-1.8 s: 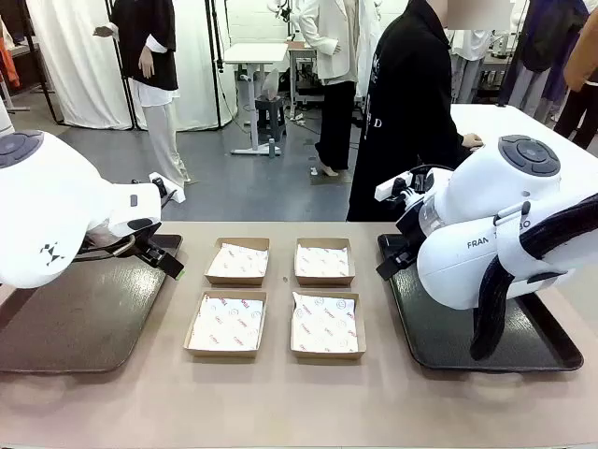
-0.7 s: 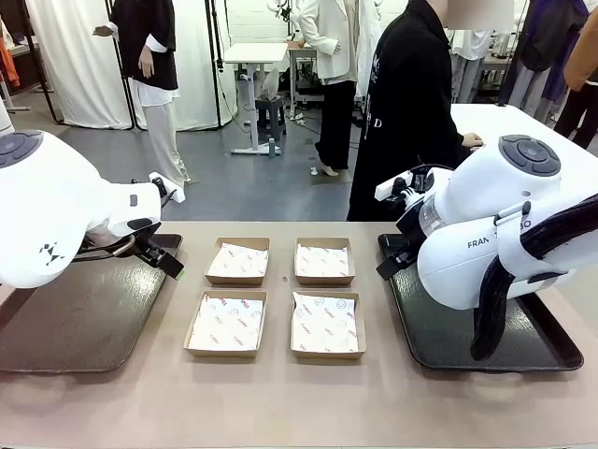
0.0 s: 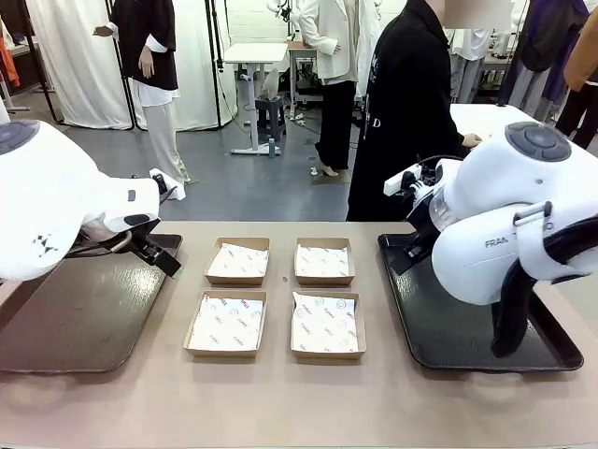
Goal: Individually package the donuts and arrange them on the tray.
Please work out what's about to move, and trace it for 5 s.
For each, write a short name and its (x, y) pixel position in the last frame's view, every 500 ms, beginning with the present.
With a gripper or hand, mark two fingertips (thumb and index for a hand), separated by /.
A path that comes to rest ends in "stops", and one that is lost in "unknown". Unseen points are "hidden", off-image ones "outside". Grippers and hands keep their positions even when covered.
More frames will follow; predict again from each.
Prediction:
small black serving tray: hidden hidden (470, 150) (447, 155) (403, 157) (346, 158) (310, 166) (293, 177) (275, 183) (264, 190) (263, 193)
red glazed donut: hidden hidden (455, 143) (424, 148) (378, 147) (324, 144) (292, 148) (277, 158) (255, 163) (241, 170) (238, 172)
yellow glazed donut: hidden hidden hidden (435, 159) (396, 158) (330, 155) (287, 162) (267, 173) (247, 181) (235, 190) (233, 193)
dark donut with white drizzle and sprinkles: hidden hidden (458, 137) (439, 142) (403, 144) (355, 143) (329, 152) (317, 162) (301, 166) (288, 170) (284, 171)
brown chocolate donut: hidden hidden hidden (459, 155) (424, 156) (366, 157) (328, 167) (312, 180) (298, 187) (289, 192) (287, 193)
hand on the left: outside outside (462, 154)/(460, 165) (422, 155)/(417, 164) (366, 152)/(360, 161) (300, 148)/(294, 155) (260, 151)/(254, 156) (240, 159)/(234, 165) (215, 166)/(208, 173) (198, 175)/(191, 183) (195, 178)/(188, 186)
hand on the right: (479, 141)/(477, 147) (473, 129)/(475, 134) (468, 129)/(474, 131) (464, 141)/(470, 142) (435, 148)/(442, 150) (390, 152)/(397, 156) (365, 164)/(372, 170) (355, 176)/(363, 181) (342, 178)/(351, 184) (332, 180)/(341, 185) (329, 181)/(338, 186)
robot's left gripper: (178, 275)/(148, 254) (146, 271)/(120, 245) (122, 269)/(95, 242) (140, 259)/(115, 243) (102, 194)/(101, 226) (41, 213)/(49, 261) (29, 231)/(35, 279) stops
robot's right gripper: (425, 249)/(394, 271) (449, 254)/(416, 284) (473, 262)/(438, 293) (459, 256)/(423, 277) (481, 252)/(463, 231) (546, 310)/(538, 278) (585, 317)/(596, 285) (592, 320)/outside stops

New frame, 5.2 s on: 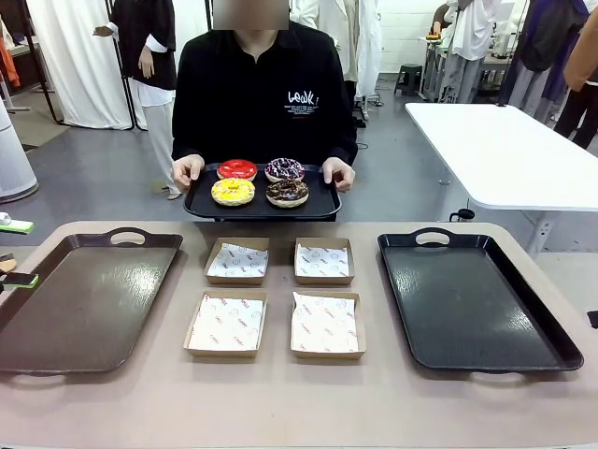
small black serving tray: (263, 192) (269, 186) (284, 178) (286, 175) stops
red glazed donut: (237, 171) (245, 167) (261, 160) (264, 157) stops
yellow glazed donut: (233, 192) (240, 186) (256, 178) (259, 174) (263, 169) stops
dark donut with white drizzle and sprinkles: (284, 170) (291, 167) (305, 160) (307, 158) stops
brown chocolate donut: (287, 193) (293, 188) (307, 180) (309, 175) stops
hand on the left: (194, 178)/(188, 185) (203, 177)/(197, 183) (221, 172)/(215, 176) (226, 169)/(218, 174) (230, 166)/(221, 171) (230, 166)/(221, 171) (227, 163)/(219, 168) (228, 163)/(220, 169) stops
hand on the right: (328, 181)/(337, 186) (332, 181)/(342, 183) (347, 175)/(355, 176) (349, 172)/(356, 174) (350, 169)/(357, 171) (347, 171)/(355, 172) stops
robot's right gripper: (593, 322)/outside (593, 322)/outside (555, 282)/(558, 250) (465, 227)/(437, 208) (441, 232)/(404, 226) (439, 233)/(403, 227) (438, 234)/(401, 227) (400, 232)/(363, 225) (374, 233)/(336, 229) (370, 245)/(333, 241) (370, 256)/(333, 253)

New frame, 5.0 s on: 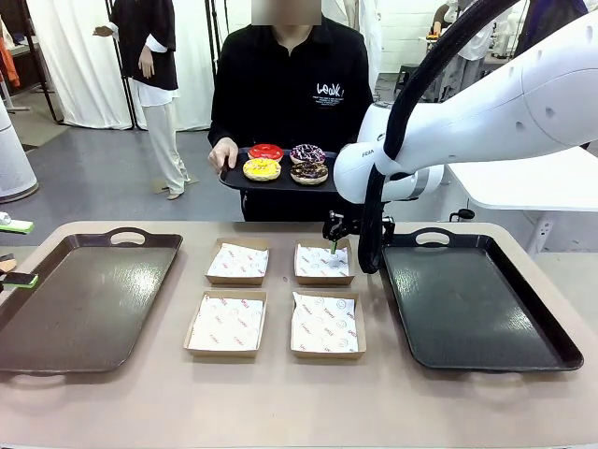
paper-lined cardboard box: (324, 261) (324, 261) (325, 261) (326, 261) (327, 252) (333, 205) (335, 193) stops
red glazed donut: (265, 153) (265, 154) (265, 154) (264, 153) (263, 153) (263, 153) (263, 158) (264, 160) (266, 161) (267, 163) (268, 165)
dark donut with white drizzle and sprinkles: (306, 155) (306, 156) (306, 155) (306, 154) (306, 153) (306, 153) (305, 153) (305, 139) (309, 140) (321, 171) (331, 190)
hand on the left: (232, 166)/(222, 171) (231, 167)/(221, 171) (230, 167)/(220, 171) (229, 166)/(219, 171) (231, 162)/(221, 168) (245, 142)/(230, 154) (297, 151)/(311, 150) (304, 145)/(318, 142) (302, 152)/(319, 148) (293, 180)/(310, 179) (281, 171)/(297, 172)
robot's right gripper: (370, 256)/(333, 253) (359, 269)/(342, 268) (350, 269)/(345, 269) (348, 267)/(347, 267) (351, 257)/(350, 257) (362, 210)/(362, 210) (367, 196)/(366, 196) stops

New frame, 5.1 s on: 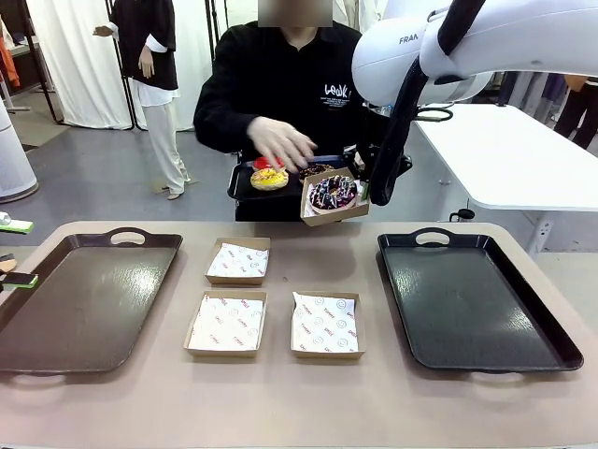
paper-lined cardboard box: (335, 196) (335, 196) (388, 193) (452, 212) (453, 225) (451, 227) (449, 227) (449, 227) (448, 231) (443, 240) (440, 246)
small black serving tray: (293, 179) (286, 180) (277, 181) (275, 185) (284, 181) (295, 176) (301, 172) stops
red glazed donut: (268, 166) (262, 167) (249, 166) (248, 170) (257, 166) (269, 159) (276, 155) stops
yellow glazed donut: (269, 179) (261, 180) (249, 181) (247, 184) (257, 180) (267, 174) (274, 170) stops
dark donut with white drizzle and sprinkles: (334, 194) (334, 194) (380, 193) (443, 213) (444, 227) (442, 228) (441, 228) (441, 228) (439, 232) (434, 241) (432, 247)
brown chocolate donut: (318, 175) (309, 178) (298, 180) (297, 183) (306, 180) (316, 175) (322, 171) stops
hand on the left: (278, 169)/(294, 171) (235, 174)/(230, 180) (212, 177)/(204, 181) (211, 180)/(203, 184) (221, 176)/(212, 181) (232, 169)/(224, 174) (239, 165)/(231, 170) stops
hand on the right: outside (344, 172)/(351, 176) (334, 179)/(343, 180) (334, 181)/(344, 183) (343, 178)/(352, 179) (353, 173)/(362, 176) (359, 170)/(368, 175) stops
robot's left gripper: (30, 234)/(35, 282) (31, 234)/(35, 282) (82, 215)/(66, 255) (153, 197)/(116, 221) (192, 205)/(150, 215) (216, 222)/(177, 223) (224, 245)/(186, 245) (225, 249)/(187, 249) (224, 248)/(187, 249) (223, 247)/(186, 246) (234, 253)/(199, 250)
robot's right gripper: (366, 197)/(366, 197) (366, 197)/(366, 197) (421, 194)/(420, 194) (486, 217)/(486, 217) (482, 227)/(481, 227) (478, 228)/(478, 228) (479, 228)/(478, 228) (479, 228)/(478, 228) (479, 229)/(478, 228) (471, 239)/(470, 239) (466, 254)/(465, 254)

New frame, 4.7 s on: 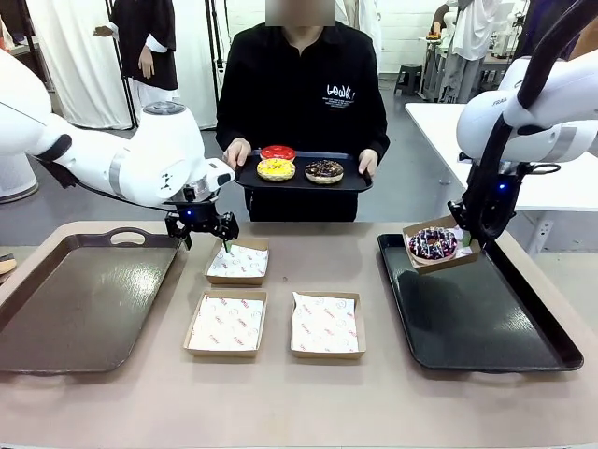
paper-lined cardboard box: (441, 244) (440, 247) (439, 251) (438, 253) (437, 253) (438, 256) stops
paper-lined cardboard box: (238, 261) (238, 261) (238, 261) (238, 261) (238, 261) (238, 261) (238, 261) (237, 260) (235, 245) (234, 206) (240, 197)
dark donut with white drizzle and sprinkles: (433, 245) (432, 248) (431, 251) (431, 254) stops
hand on the left: (241, 164)/(233, 169) (242, 164)/(233, 169) (244, 164)/(234, 169) (245, 164)/(234, 168) (244, 164)/(233, 168) (245, 164)/(233, 169) (246, 164)/(234, 169) (246, 164)/(234, 168) (247, 162)/(234, 168) (256, 145)/(240, 153) (266, 161)/(274, 162)
robot's left gripper: (228, 250)/(192, 248) (235, 254)/(199, 250) (235, 253)/(199, 250) (235, 256)/(200, 252) (233, 257)/(202, 254) (227, 258)/(208, 258) (220, 259)/(214, 259) (218, 258)/(217, 258) (213, 245)/(213, 245) (207, 197)/(206, 197) (215, 188)/(214, 188)
robot's right gripper: (468, 245)/(467, 245) (465, 255)/(464, 255) (466, 255)/(466, 255) (465, 254)/(464, 254) (463, 255)/(463, 255) (481, 254)/(448, 250) (481, 254)/(448, 250) (484, 250)/(444, 245) (486, 235)/(450, 222) (563, 252)/(545, 221) outside

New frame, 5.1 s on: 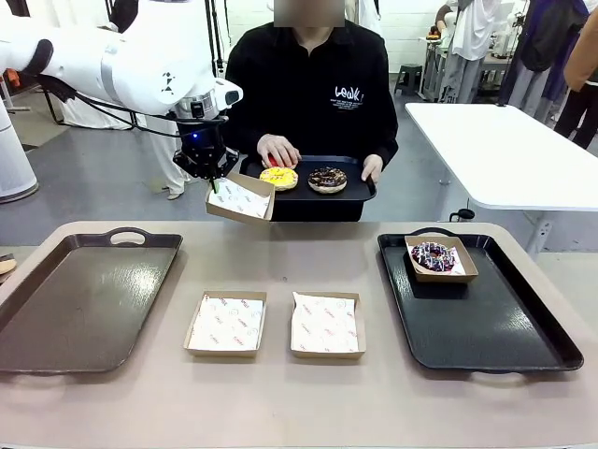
paper-lined cardboard box: (241, 197) (241, 196) (241, 195) (241, 197) (242, 198) (242, 198) (230, 199) (169, 204) (107, 209) (96, 223) (85, 238)
small black serving tray: (306, 179) (310, 176) (314, 174) (310, 176) (307, 177) (301, 179) (291, 180) (295, 180) stops
red glazed donut: (279, 161) (282, 149) (267, 137) (260, 159) (253, 182) (248, 200) (236, 201) (177, 206) (119, 210) (107, 226) (95, 241)
yellow glazed donut: (278, 178) (282, 174) (286, 171) (282, 174) (279, 177) (273, 179) (264, 179) (268, 178) stops
brown chocolate donut: (327, 180) (330, 177) (334, 175) (330, 176) (327, 178) (322, 179) (312, 179) (316, 178) stops
hand on the left: (268, 166)/(282, 166) (274, 152)/(288, 149) (256, 134)/(272, 131) (247, 145)/(254, 146) (237, 156)/(237, 160) (228, 165)/(221, 172) (224, 168)/(216, 174) (230, 170)/(222, 177) (236, 173)/(227, 179) stops
hand on the right: (363, 179)/(374, 182) (367, 178)/(378, 181) (371, 177)/(382, 180) (367, 177)/(378, 179) (363, 177)/(373, 179) (357, 178)/(366, 179) (348, 180)/(357, 180) (352, 179)/(362, 180) (356, 179)/(366, 180) stops
robot's left gripper: (215, 190)/(215, 190) (216, 187)/(215, 187) (216, 187)/(215, 187) (216, 187)/(215, 187) (216, 187)/(215, 187) (216, 187)/(215, 187) (216, 188)/(216, 188) (180, 183)/(179, 183) (87, 196)/(86, 196) (59, 228)/(58, 228) (58, 231)/(57, 231)
robot's right gripper: outside outside outside outside outside outside outside (575, 250)/(565, 210) (469, 254)/(437, 225) (431, 287)/(393, 266) (432, 292)/(392, 272)

